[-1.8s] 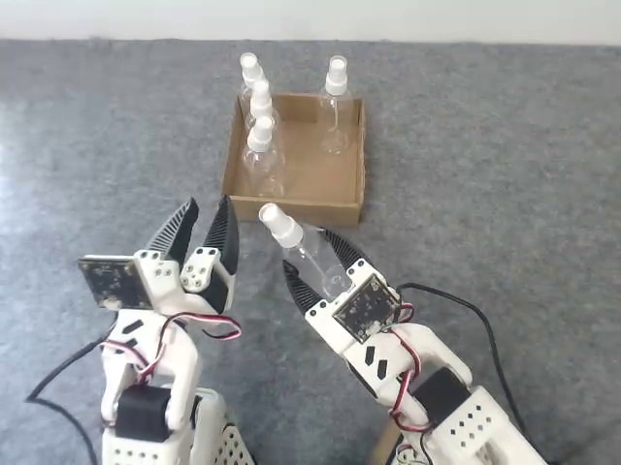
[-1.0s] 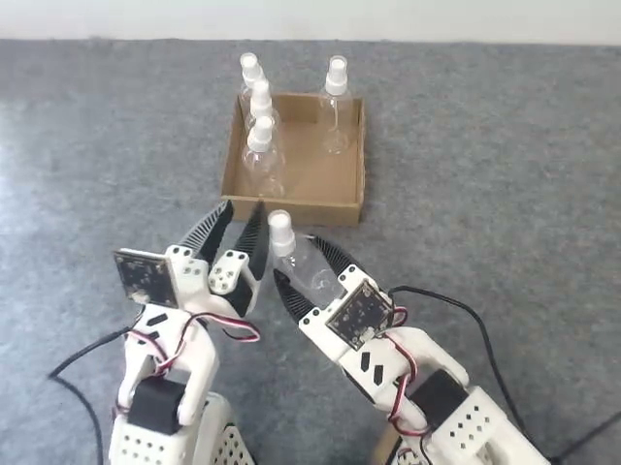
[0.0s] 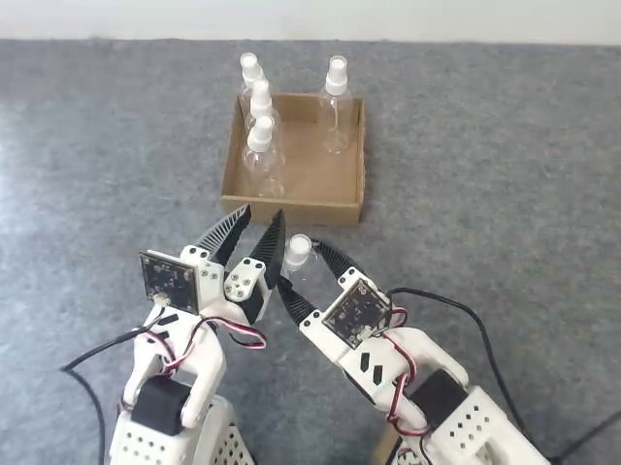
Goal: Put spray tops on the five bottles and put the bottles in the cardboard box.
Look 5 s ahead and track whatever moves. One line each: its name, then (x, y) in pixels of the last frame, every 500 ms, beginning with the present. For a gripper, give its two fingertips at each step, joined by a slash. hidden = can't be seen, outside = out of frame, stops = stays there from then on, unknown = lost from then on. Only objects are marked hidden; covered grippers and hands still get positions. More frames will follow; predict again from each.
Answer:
clear spray bottle with white top: (303, 264) (303, 263) (301, 258) (306, 251) (311, 248) (315, 246) (324, 237) (333, 225) (343, 213) (333, 197) (325, 180)
left gripper: (249, 204)/(282, 210) (264, 211)/(296, 219) (243, 208)/(276, 214) (218, 206)/(251, 206) (173, 212)/(204, 208) (165, 221)/(195, 216) (167, 225)/(197, 220) (168, 227)/(197, 223) stops
right gripper: (276, 272)/(311, 239) (277, 274)/(309, 241) (277, 273)/(309, 239) (285, 265)/(318, 233) (289, 261)/(323, 229) (292, 257)/(328, 227) (300, 247)/(338, 217) (309, 236)/(349, 206) (318, 224)/(360, 194) (309, 207)/(352, 180) (301, 188)/(343, 165)

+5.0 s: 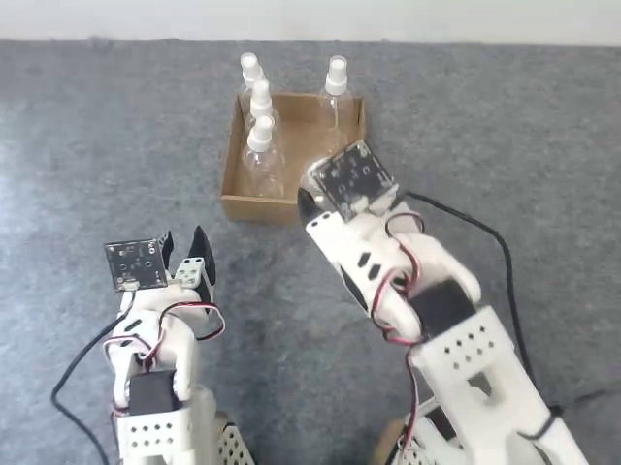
clear spray bottle with white top: (325, 180) (333, 160) (328, 150) (333, 151) (340, 153) (339, 155) (340, 157) stops
right gripper: (301, 188)/(343, 165) (311, 165)/(352, 146) (307, 154)/(347, 139) (311, 153)/(352, 139) (318, 154)/(359, 143) (317, 156)/(358, 145) (318, 158)/(359, 147) (319, 160)/(360, 149) (319, 167)/(359, 155) (320, 175)/(360, 161) (323, 181)/(361, 168)

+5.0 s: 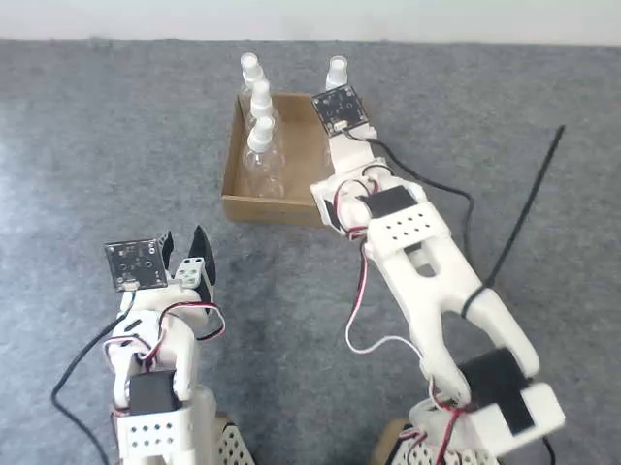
right gripper: (323, 181)/(361, 168) (328, 179)/(363, 168) (333, 179)/(362, 170) (337, 180)/(361, 172) (342, 179)/(359, 174) (348, 177)/(358, 175) (361, 176)/(369, 175) (373, 173)/(382, 172) (403, 170)/(412, 170) (433, 167)/(443, 167) (457, 180)/(468, 181)

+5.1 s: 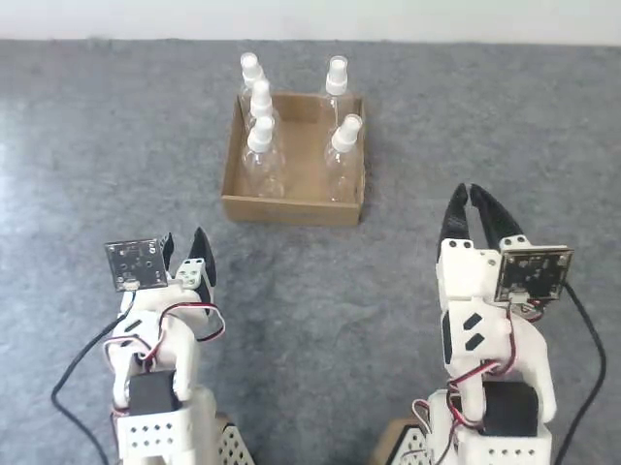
left gripper: (170, 232)/(199, 227) (170, 232)/(199, 227) (170, 232)/(199, 227) (170, 232)/(199, 227) (170, 232)/(199, 227) (172, 239)/(201, 235) (182, 275)/(210, 271) (185, 294)/(212, 288) (186, 296)/(200, 294) stops
right gripper: (462, 183)/(473, 184) (479, 199)/(489, 201) (462, 219)/(472, 222) (445, 240)/(455, 242) (428, 264)/(438, 265) (424, 294)/(433, 293) (422, 317)/(432, 316) stops

